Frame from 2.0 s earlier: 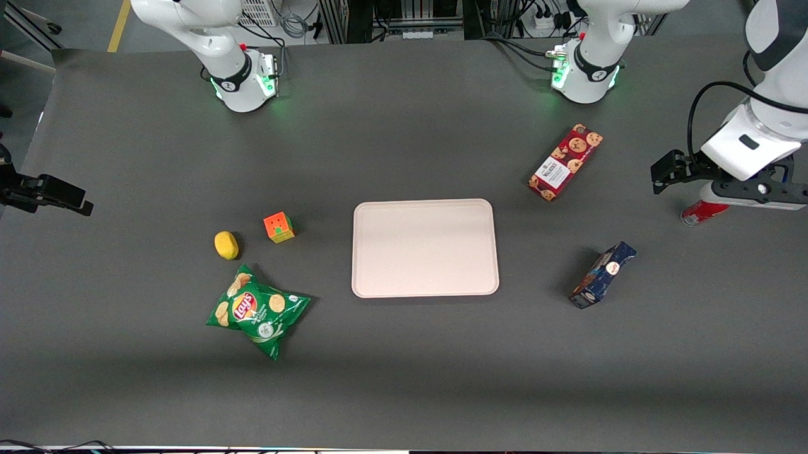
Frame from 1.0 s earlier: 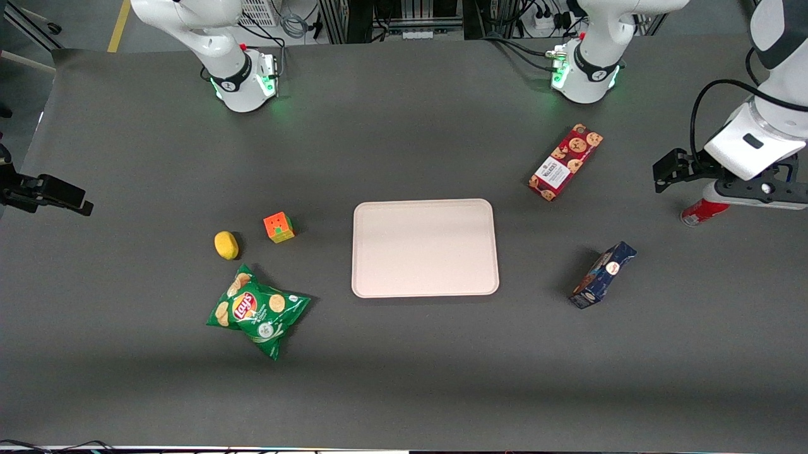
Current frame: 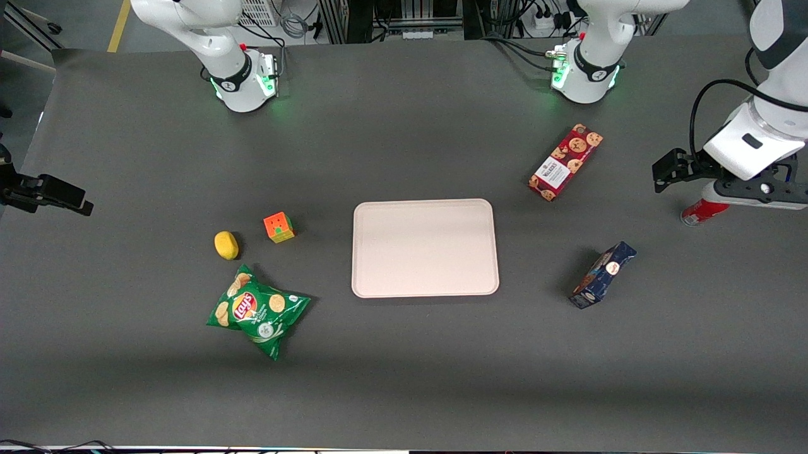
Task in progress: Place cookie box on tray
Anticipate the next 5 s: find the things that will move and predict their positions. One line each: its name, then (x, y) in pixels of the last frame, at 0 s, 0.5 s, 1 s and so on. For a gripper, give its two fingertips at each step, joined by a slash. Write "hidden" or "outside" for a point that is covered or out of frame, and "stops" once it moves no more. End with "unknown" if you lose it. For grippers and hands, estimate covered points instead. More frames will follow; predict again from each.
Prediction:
dark blue cookie box: (602, 275) (602, 275) (602, 275) (602, 275) (602, 275) (602, 275) (602, 275) (602, 275) (602, 275) (606, 276) (628, 277)
white arm's gripper: (713, 197)/(760, 202) (706, 195)/(752, 204) (682, 189)/(721, 207) (662, 196)/(697, 218) (634, 228)/(666, 249) (607, 262)/(635, 280) (598, 271)/(624, 288) (594, 275)/(618, 292) (594, 277)/(614, 291) (599, 280)/(614, 291) (622, 286)/(639, 297)

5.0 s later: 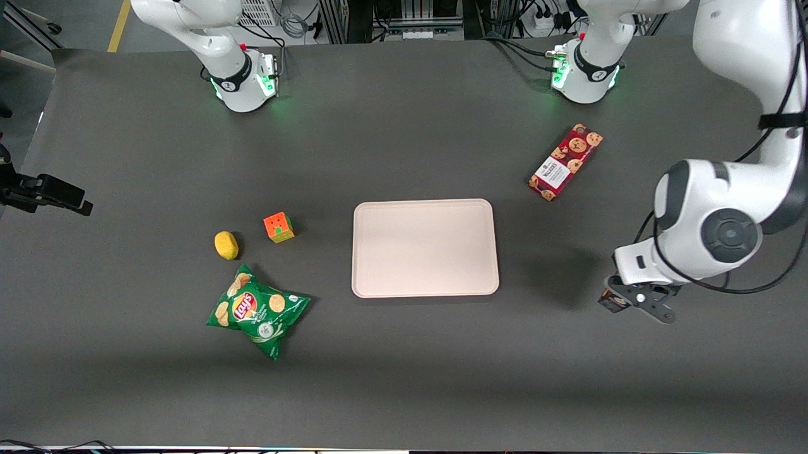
dark blue cookie box: (630, 277) (646, 253) (618, 215) (542, 192) (491, 209) (488, 224) (477, 231) stops
white arm's gripper: (624, 286)/(641, 298) (656, 262)/(677, 274) (644, 228)/(669, 237) (563, 212)/(588, 216) (498, 216)/(520, 217) (485, 229)/(504, 229) (471, 242)/(488, 242) (469, 246)/(488, 246) (464, 246)/(495, 246) (466, 247)/(499, 247) (500, 232)/(536, 234)

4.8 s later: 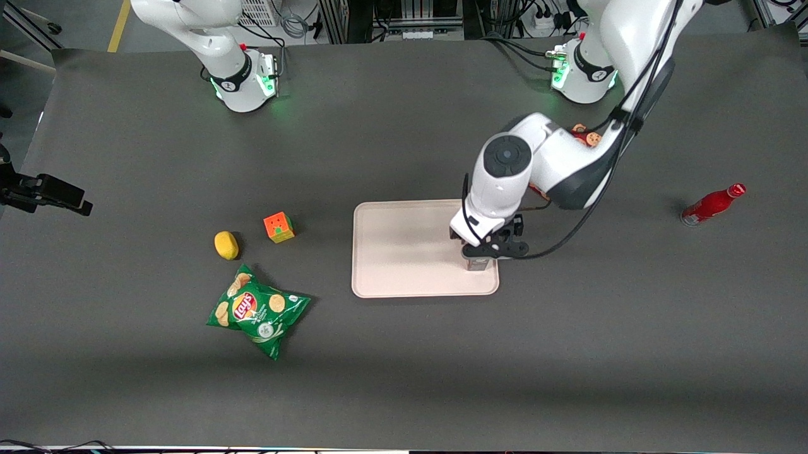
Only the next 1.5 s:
white arm's gripper: (472, 250)/(505, 250) (558, 196)/(601, 203) (704, 196)/(750, 205) (724, 181)/(770, 189)

